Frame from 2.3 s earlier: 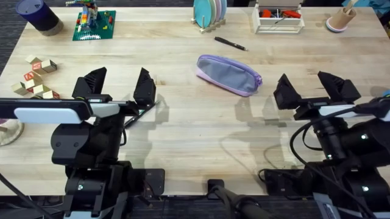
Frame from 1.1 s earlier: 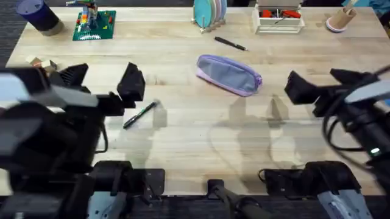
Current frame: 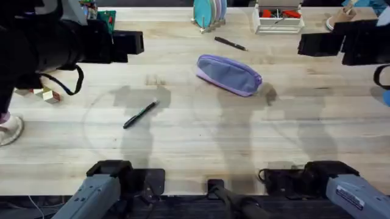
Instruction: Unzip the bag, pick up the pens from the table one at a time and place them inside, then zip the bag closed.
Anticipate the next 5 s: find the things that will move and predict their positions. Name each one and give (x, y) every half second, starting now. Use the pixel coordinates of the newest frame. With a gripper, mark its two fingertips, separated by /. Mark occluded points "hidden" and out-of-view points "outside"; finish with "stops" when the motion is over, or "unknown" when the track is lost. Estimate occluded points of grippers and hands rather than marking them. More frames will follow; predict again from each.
robot's left gripper: (93, 39)/(133, 40) (107, 32)/(145, 46) (146, 17)/(170, 48) (176, 16)/(189, 50) (180, 20)/(192, 53) (200, 37)/(206, 66) (208, 48)/(212, 73) (210, 49)/(214, 73) (212, 59)/(213, 63) stops
robot's right gripper: (308, 43)/(348, 42) (308, 42)/(349, 40) (308, 41)/(349, 39) (308, 41)/(349, 39) (308, 41)/(349, 39) (308, 41)/(349, 39) (308, 41)/(349, 39) (308, 41)/(349, 39) (308, 41)/(349, 39) (307, 41)/(347, 39) (283, 66)/(312, 64)

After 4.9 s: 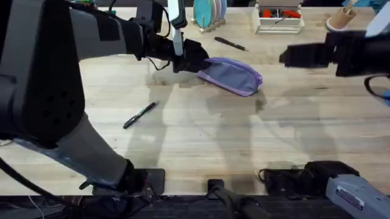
robot's right gripper: (286, 57)/(316, 56) (282, 67)/(311, 59) (282, 68)/(312, 59) (271, 79)/(295, 67) (258, 88)/(276, 75) (251, 90)/(268, 78) (258, 84)/(260, 82) (260, 81)/(260, 81) (266, 65)/(266, 65) (267, 61)/(267, 61) (280, 37)/(280, 37)

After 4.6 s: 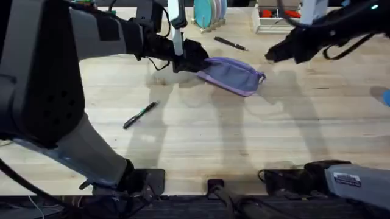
robot's right gripper: (269, 55)/(269, 55) (280, 37)/(282, 35) (276, 45)/(304, 19) (285, 60)/(314, 32) (296, 65)/(329, 35) (277, 97)/(302, 70) (274, 97)/(299, 72) (269, 98)/(292, 74) (256, 89)/(276, 70) (251, 89)/(268, 72) (256, 83)/(262, 77)

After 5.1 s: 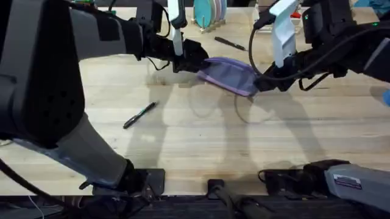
robot's left gripper: (213, 62)/(213, 62) (213, 62)/(213, 62) (212, 62)/(212, 62) (212, 62)/(212, 62) (212, 62)/(212, 62) (211, 61)/(211, 61) (211, 61)/(211, 61) (212, 62)/(212, 62) (212, 62)/(212, 62) (211, 50)/(214, 74) (202, 34)/(207, 62)
robot's right gripper: (257, 82)/(261, 78) (259, 78)/(259, 78) (265, 70)/(265, 70) (258, 68)/(258, 68) (237, 57)/(237, 57) (211, 52)/(211, 52) (203, 54)/(206, 50) (219, 60)/(237, 37) (241, 44)/(265, 17) stops

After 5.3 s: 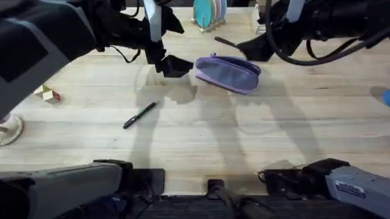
robot's right gripper: (242, 43)/(260, 21) (245, 28)/(245, 28) (236, 45)/(236, 45) (235, 59)/(235, 59) (230, 69)/(230, 69) (232, 62)/(232, 62) (230, 64)/(231, 61) (223, 75)/(235, 55) (223, 66)/(241, 50) (228, 36)/(253, 24) (240, 25)/(267, 13)

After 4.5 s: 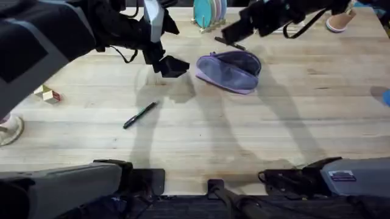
black pen: (231, 44) (231, 44) (231, 44) (231, 44) (231, 44) (230, 44) (230, 43) (229, 43) (229, 43) (240, 36) (252, 27)
robot's right gripper: (228, 36)/(253, 24) (240, 25)/(267, 13) (233, 20)/(258, 8) (228, 17)/(251, 6) (224, 41)/(244, 32) (223, 47)/(242, 39) (227, 46)/(239, 41) (231, 44)/(231, 44) (231, 44)/(231, 44) (242, 41)/(242, 41) (254, 25)/(254, 25)

